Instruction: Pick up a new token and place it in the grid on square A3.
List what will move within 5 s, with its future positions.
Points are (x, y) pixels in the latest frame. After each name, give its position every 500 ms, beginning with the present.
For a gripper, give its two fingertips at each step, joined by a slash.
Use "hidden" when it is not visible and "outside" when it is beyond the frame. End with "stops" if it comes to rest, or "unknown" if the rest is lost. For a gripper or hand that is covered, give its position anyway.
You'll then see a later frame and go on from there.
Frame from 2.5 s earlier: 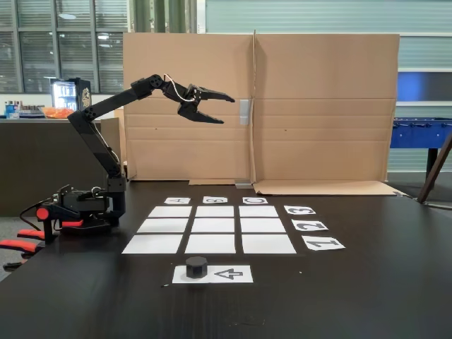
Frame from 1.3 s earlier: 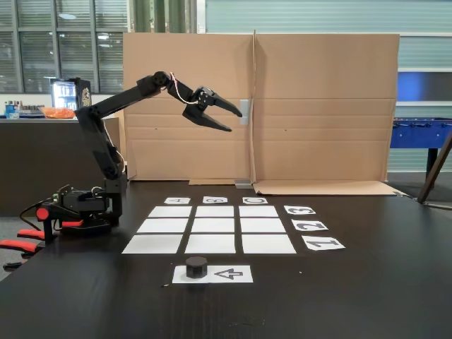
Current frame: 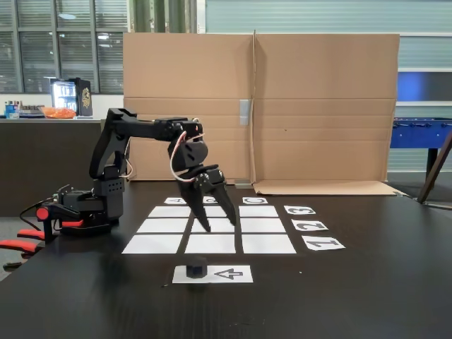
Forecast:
black octagonal token: (196, 267) (196, 267) (196, 267) (196, 267) (196, 267) (196, 267) (196, 267) (195, 267) (193, 264) (200, 239) (205, 205)
black robot gripper: (209, 231)/(234, 225) (199, 245)/(229, 240) (187, 252)/(217, 251) (181, 258)/(211, 260) (182, 261)/(213, 263) (183, 265)/(215, 266) (185, 267)/(214, 268) (185, 266)/(207, 268) (184, 264)/(202, 266) (190, 237)/(210, 239) (196, 205)/(214, 204)

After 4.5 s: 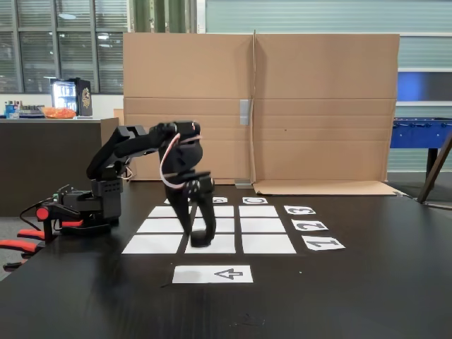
black octagonal token: (200, 239) (205, 205) (205, 174) (193, 161) (173, 176) (169, 190) (169, 199) (168, 203) (167, 207) stops
black robot gripper: (190, 237)/(210, 239) (196, 205)/(214, 204) (197, 175)/(214, 171) (187, 164)/(201, 158) (168, 181)/(178, 173) (165, 195)/(173, 186) (166, 203)/(173, 195) (165, 207)/(171, 199) (164, 210)/(170, 203) stops

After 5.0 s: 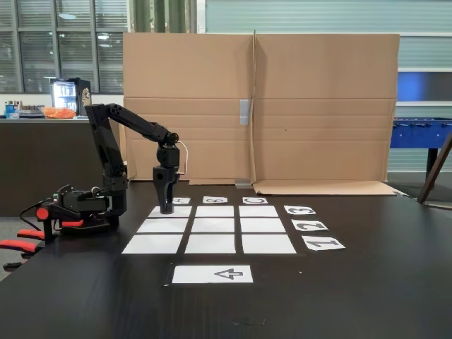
black robot gripper: (164, 211)/(170, 204) (168, 201)/(175, 192) (171, 190)/(180, 180) (175, 180)/(185, 168) (181, 145)/(190, 126) (162, 131)/(169, 109) (144, 126)/(148, 102) (135, 126)/(138, 100) (128, 131)/(130, 105) (120, 137)/(120, 112) (116, 141)/(117, 117)

